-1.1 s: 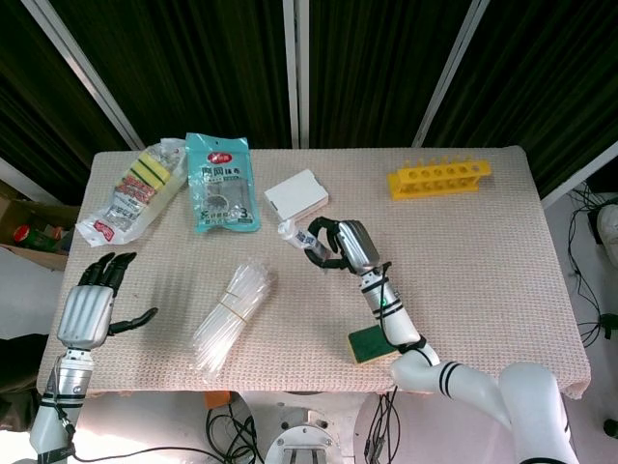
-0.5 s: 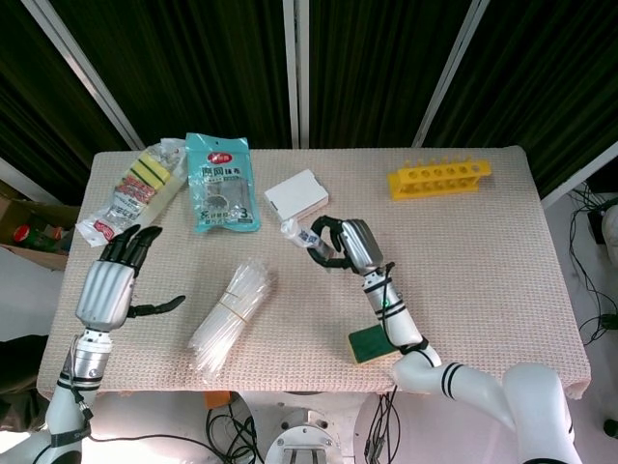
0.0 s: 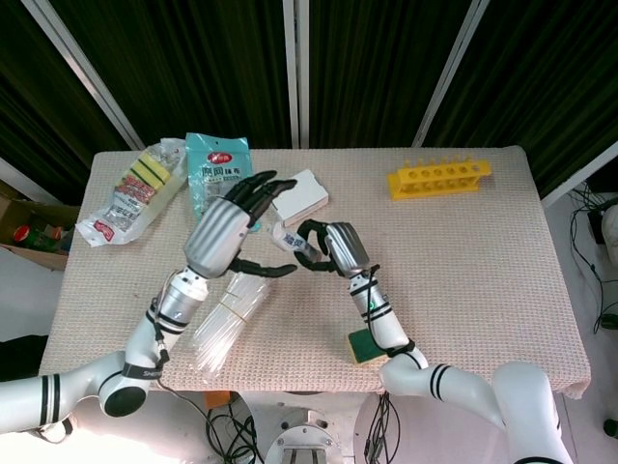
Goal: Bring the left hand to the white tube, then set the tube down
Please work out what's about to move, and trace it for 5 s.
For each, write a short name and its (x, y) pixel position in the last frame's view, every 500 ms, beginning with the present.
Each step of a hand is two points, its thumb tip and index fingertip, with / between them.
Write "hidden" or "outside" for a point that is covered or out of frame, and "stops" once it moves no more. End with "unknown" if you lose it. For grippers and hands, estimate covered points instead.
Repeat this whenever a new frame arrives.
white toothpaste tube: (294, 245) hidden hidden hidden (289, 250) (287, 248) (285, 246) (285, 251) (288, 254) (290, 253) (343, 245)
left robot hand: (295, 268)/(295, 182) (349, 257)/(356, 181) (360, 261)/(364, 188) (357, 249)/(357, 183) (339, 230)/(336, 170) (329, 223)/(325, 167) (323, 215)/(320, 162) (328, 223)/(326, 171) (333, 234)/(333, 183) (331, 233)/(334, 187) (239, 193)/(226, 139)
right robot hand: (295, 253)/(301, 238) (292, 258)/(298, 242) (292, 264)/(297, 245) (291, 260)/(297, 243) (289, 258)/(296, 241) (287, 256)/(294, 239) (285, 255)/(293, 238) (287, 260)/(293, 239) (292, 263)/(295, 240) (294, 263)/(296, 239) (342, 258)/(345, 231)

